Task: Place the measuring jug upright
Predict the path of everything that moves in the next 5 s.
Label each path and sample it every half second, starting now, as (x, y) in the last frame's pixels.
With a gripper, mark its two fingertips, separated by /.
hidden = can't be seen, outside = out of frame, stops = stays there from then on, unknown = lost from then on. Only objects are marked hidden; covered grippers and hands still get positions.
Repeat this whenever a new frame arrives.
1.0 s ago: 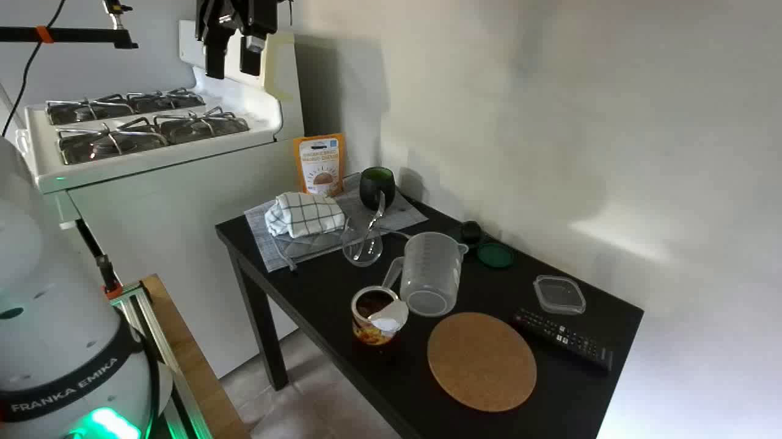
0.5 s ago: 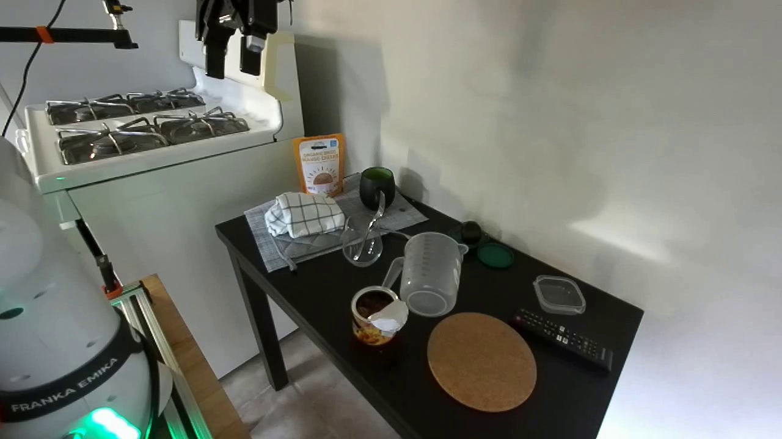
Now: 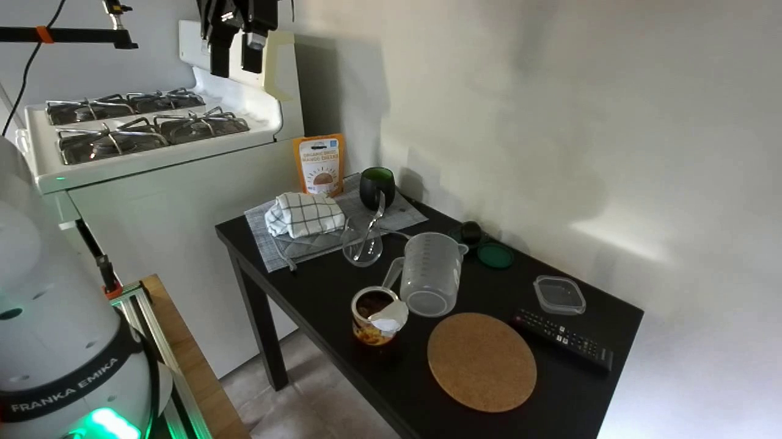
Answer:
clear plastic measuring jug: (429, 273) (429, 273) (429, 273) (429, 273) (429, 273) (429, 273) (429, 273) (429, 273) (429, 273) (425, 274) (424, 251)
gripper: (253, 72)/(223, 77) (362, 69)/(338, 71) (437, 80)/(416, 93) (444, 166)/(419, 171) (438, 170)/(417, 174) (417, 218)/(411, 210) (424, 224)/(420, 214) (433, 243)/(431, 234) (425, 254)/(425, 256) (425, 256)/(424, 260) (428, 239)/(428, 239)

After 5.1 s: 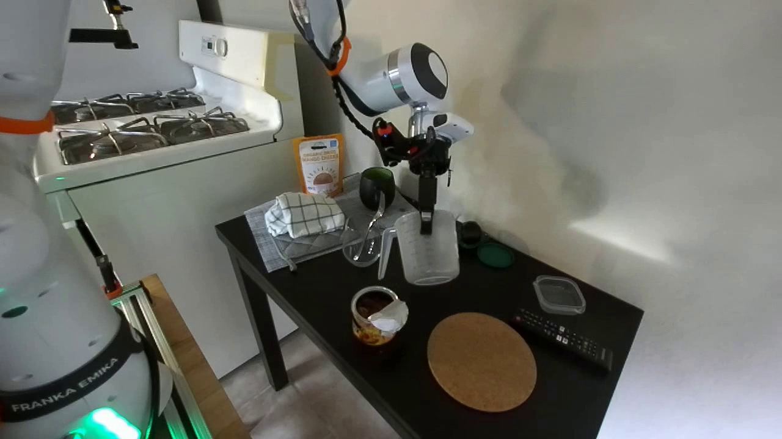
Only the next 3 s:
clear plastic measuring jug: (424, 248) (428, 241) (432, 234) (429, 227) (415, 222) (433, 238) (441, 250)
gripper: (429, 234)/(429, 234) (439, 227)/(439, 227) (459, 260)/(459, 259) (431, 238)/(431, 237) (422, 245)/(422, 244) (439, 255)/(439, 254) (439, 265)/(440, 264)

